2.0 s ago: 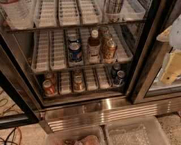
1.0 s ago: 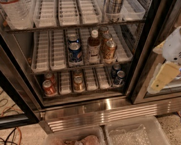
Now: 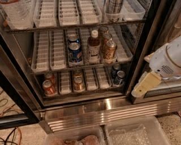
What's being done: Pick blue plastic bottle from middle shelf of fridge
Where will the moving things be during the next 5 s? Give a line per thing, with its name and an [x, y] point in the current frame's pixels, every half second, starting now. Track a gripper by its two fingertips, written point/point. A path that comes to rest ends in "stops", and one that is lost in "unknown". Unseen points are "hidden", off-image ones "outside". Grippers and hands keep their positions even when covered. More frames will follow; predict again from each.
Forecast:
robot gripper with yellow fingers: [133, 95]/[144, 58] [130, 92]/[146, 58] [118, 86]/[138, 56] [107, 78]/[130, 51] [107, 77]/[131, 50] [104, 78]/[130, 53] [98, 81]/[124, 62] [98, 79]/[125, 62] [98, 80]/[126, 62] [90, 79]/[119, 62] [88, 77]/[120, 60]

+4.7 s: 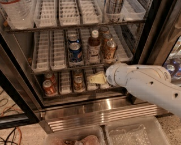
robot gripper with yellow fingers: [87, 79]/[117, 61] [89, 76]/[121, 59] [91, 73]/[125, 56] [90, 71]/[126, 55] [86, 73]/[121, 57] [81, 75]/[116, 59] [80, 73]/[108, 60] [80, 70]/[101, 60] [77, 68]/[100, 57] [79, 65]/[100, 55] [81, 62]/[101, 52]

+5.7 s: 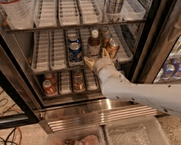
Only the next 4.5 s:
iced tea bottle with white cap: [94, 47] [94, 47] [93, 48] [93, 48] [93, 48] [93, 47] [94, 44] [98, 51] [101, 59] [101, 66]
robot gripper with yellow fingers: [84, 57]/[104, 48] [84, 56]/[103, 49] [85, 55]/[101, 49] [85, 54]/[100, 49] [85, 54]/[100, 49] [86, 53]/[100, 48] [86, 50]/[102, 44] [89, 58]/[106, 50] [91, 66]/[110, 56] [91, 74]/[109, 62]

